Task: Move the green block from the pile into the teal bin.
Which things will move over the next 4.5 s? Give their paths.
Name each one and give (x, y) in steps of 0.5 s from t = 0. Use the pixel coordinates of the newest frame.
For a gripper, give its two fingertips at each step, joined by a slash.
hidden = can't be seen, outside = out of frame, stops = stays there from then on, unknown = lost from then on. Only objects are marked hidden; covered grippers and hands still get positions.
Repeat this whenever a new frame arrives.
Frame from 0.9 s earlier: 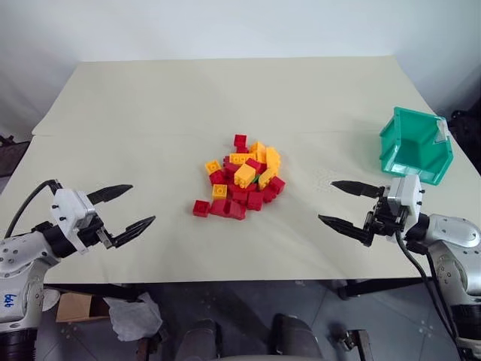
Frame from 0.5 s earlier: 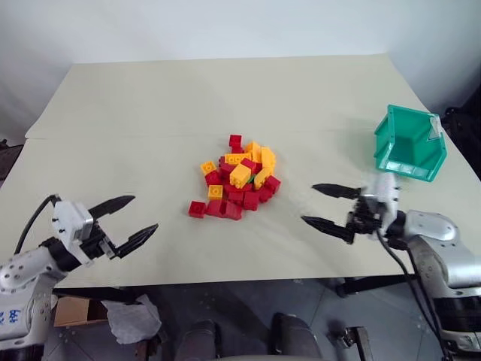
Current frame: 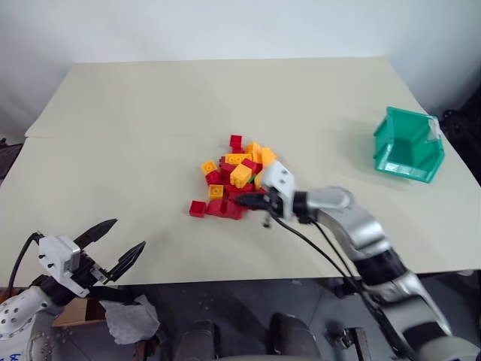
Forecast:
green block: (249, 179) (238, 178) (240, 177) (242, 176) (242, 176) (240, 175) (264, 159) (371, 112) (383, 135) (393, 154)
yellow block: (241, 176) (237, 157) (237, 160) (238, 162) stops
red rectangular block: (234, 211) (230, 212) (227, 221) (225, 228) stops
red square block: (213, 178) (210, 179) (210, 179) (210, 179) (210, 179) (210, 179) (204, 180) (192, 187) stops
left gripper: (117, 220)/(146, 241) (146, 195)/(173, 220) (150, 191)/(177, 216) (154, 187)/(180, 213) (159, 192)/(184, 217) (159, 189)/(184, 215) (168, 185)/(191, 212) (187, 176)/(209, 205) (192, 176)/(213, 206) (192, 178)/(213, 208)
right gripper: (239, 196)/(234, 200) (228, 163)/(236, 171) (236, 169)/(236, 179) (242, 171)/(234, 187) (247, 167)/(234, 181) (242, 168)/(233, 179) (269, 149)/(260, 161) (384, 101)/(367, 111) (394, 111)/(385, 119) (393, 115)/(391, 120)

